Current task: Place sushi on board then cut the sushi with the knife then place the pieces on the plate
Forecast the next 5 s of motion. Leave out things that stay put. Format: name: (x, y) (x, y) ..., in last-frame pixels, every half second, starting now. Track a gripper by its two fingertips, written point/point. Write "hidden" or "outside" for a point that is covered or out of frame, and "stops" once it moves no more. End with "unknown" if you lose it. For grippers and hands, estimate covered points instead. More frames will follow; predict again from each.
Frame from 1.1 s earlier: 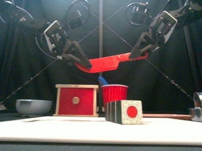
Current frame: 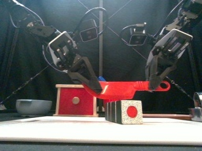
red plastic knife: (123, 89) (122, 91) (122, 93) (122, 105) (120, 109) (119, 98) (120, 86) (123, 90) (122, 89) (122, 91) (122, 91)
robot's left gripper: (94, 80)/(93, 77) (94, 82)/(93, 79) (93, 84)/(92, 80) (92, 95)/(91, 92) (92, 102)/(91, 100) (93, 90)/(92, 87) (92, 77)/(91, 73) (96, 81)/(94, 77) (95, 78)/(93, 74) (94, 81)/(92, 78) (95, 80)/(93, 76)
robot's right gripper: (150, 82)/(149, 83) (147, 84)/(146, 85) (148, 88)/(148, 89) (150, 96)/(149, 96) (145, 102)/(144, 102) (142, 93)/(141, 94) (145, 79)/(144, 80) (148, 81)/(147, 82) (148, 80)/(147, 81) (147, 82)/(146, 83) (147, 83)/(146, 83)

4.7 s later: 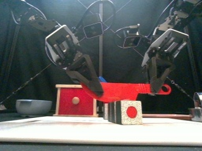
red plastic knife: (122, 91) (122, 91) (122, 90) (122, 100) (123, 109) (125, 103) (124, 83) (126, 83) (127, 90) (129, 106) (132, 106)
toy sushi piece: (130, 112) (130, 112) (130, 112) (129, 112) (130, 112) (133, 112) (133, 112) (133, 112) (133, 112) (136, 113) (141, 113)
robot's left gripper: (94, 83)/(92, 79) (95, 78)/(93, 74) (95, 79)/(93, 76) (93, 91)/(90, 88) (93, 97)/(90, 95) (93, 94)/(91, 91) (94, 70)/(91, 65) (96, 71)/(93, 66) (95, 77)/(92, 72) (92, 94)/(90, 90) (93, 92)/(89, 87)
robot's right gripper: (148, 85)/(147, 85) (146, 81)/(145, 82) (146, 81)/(145, 82) (149, 92)/(148, 93) (153, 100)/(152, 101) (154, 97)/(153, 97) (149, 72)/(148, 73) (155, 73)/(154, 75) (157, 79)/(155, 80) (165, 94)/(163, 95) (170, 94)/(169, 95)

